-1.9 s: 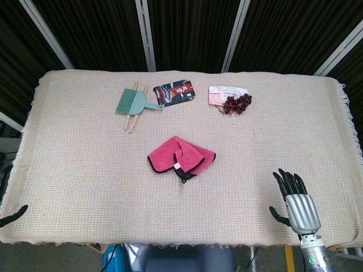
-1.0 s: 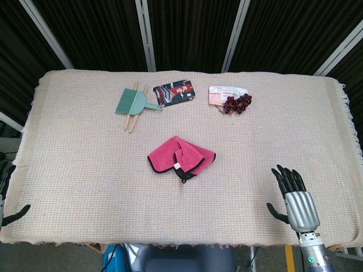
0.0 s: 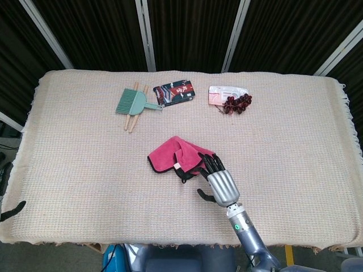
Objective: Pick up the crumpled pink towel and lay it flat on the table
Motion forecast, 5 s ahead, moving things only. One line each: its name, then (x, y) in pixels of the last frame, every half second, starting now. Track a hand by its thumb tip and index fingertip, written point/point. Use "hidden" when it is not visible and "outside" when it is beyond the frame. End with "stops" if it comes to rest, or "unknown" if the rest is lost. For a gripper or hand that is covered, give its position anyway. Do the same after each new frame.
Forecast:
pink towel with black backing: (181, 157) (181, 157) (181, 157) (181, 157) (181, 156) (181, 156) (182, 155) (185, 149) (187, 143) stops
left robot hand: (25, 202)/(11, 163) (24, 201)/(9, 162) (24, 201)/(9, 162) (25, 202)/(11, 163) (27, 202)/(13, 163) (27, 203)/(13, 164) (31, 201)/(18, 162) (44, 192)/(33, 152) (64, 179)/(54, 140) (110, 161)/(103, 123) (149, 169)/(145, 129)
right robot hand: (199, 190)/(193, 169) (188, 183)/(184, 166) (182, 178)/(179, 164) (182, 176)/(181, 164) (184, 174)/(183, 163) (186, 174)/(185, 167) (187, 167)/(186, 160) (193, 132)/(192, 125) (196, 105)/(194, 98) (192, 102)/(190, 95) (190, 103)/(190, 96)

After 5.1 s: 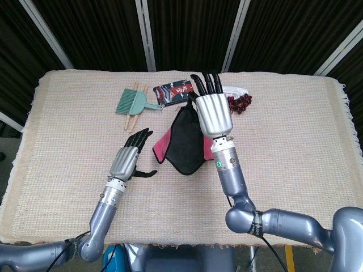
pink towel with black backing: (185, 142) (185, 143) (184, 144) (183, 146) (183, 145) (184, 143) (185, 143) (185, 143) (185, 142) (183, 132) (186, 115)
left robot hand: (157, 171)/(153, 131) (164, 166)/(158, 127) (171, 163)/(165, 124) (171, 164)/(164, 127) (162, 150)/(154, 113) (153, 145)/(145, 113) (154, 143)/(151, 133) (153, 144)/(151, 138) (150, 142)/(150, 133) (149, 125)/(151, 114) (155, 109)/(158, 96)
right robot hand: (190, 104)/(189, 96) (189, 108)/(188, 100) (187, 113)/(185, 106) (185, 115)/(184, 108) (188, 114)/(188, 107) (189, 113)/(188, 106) (192, 112)/(191, 105) (195, 112)/(193, 105) (201, 115)/(200, 108) (216, 115)/(215, 104) (219, 99)/(219, 87)

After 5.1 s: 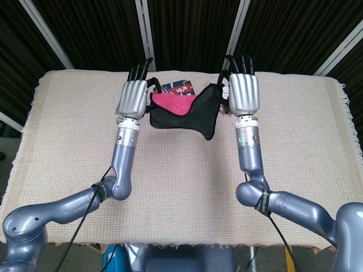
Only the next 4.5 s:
pink towel with black backing: (187, 112) (186, 121) (176, 147) (172, 155) (172, 163) (173, 169) (174, 171) (174, 174) (175, 178) (176, 182)
left robot hand: (156, 105)/(159, 93) (161, 121)/(166, 110) (150, 160)/(151, 148) (139, 171)/(137, 160) (137, 184)/(134, 175) (141, 194)/(139, 185) (145, 199)/(143, 190) (149, 206)/(149, 185) (140, 212)/(143, 177) (127, 210)/(129, 175)
right robot hand: (220, 95)/(219, 83) (217, 113)/(217, 103) (217, 152)/(217, 146) (220, 170)/(220, 164) (223, 184)/(224, 178) (225, 192)/(225, 186) (222, 197)/(222, 191) (220, 200)/(219, 184) (225, 205)/(222, 174) (232, 209)/(229, 177)

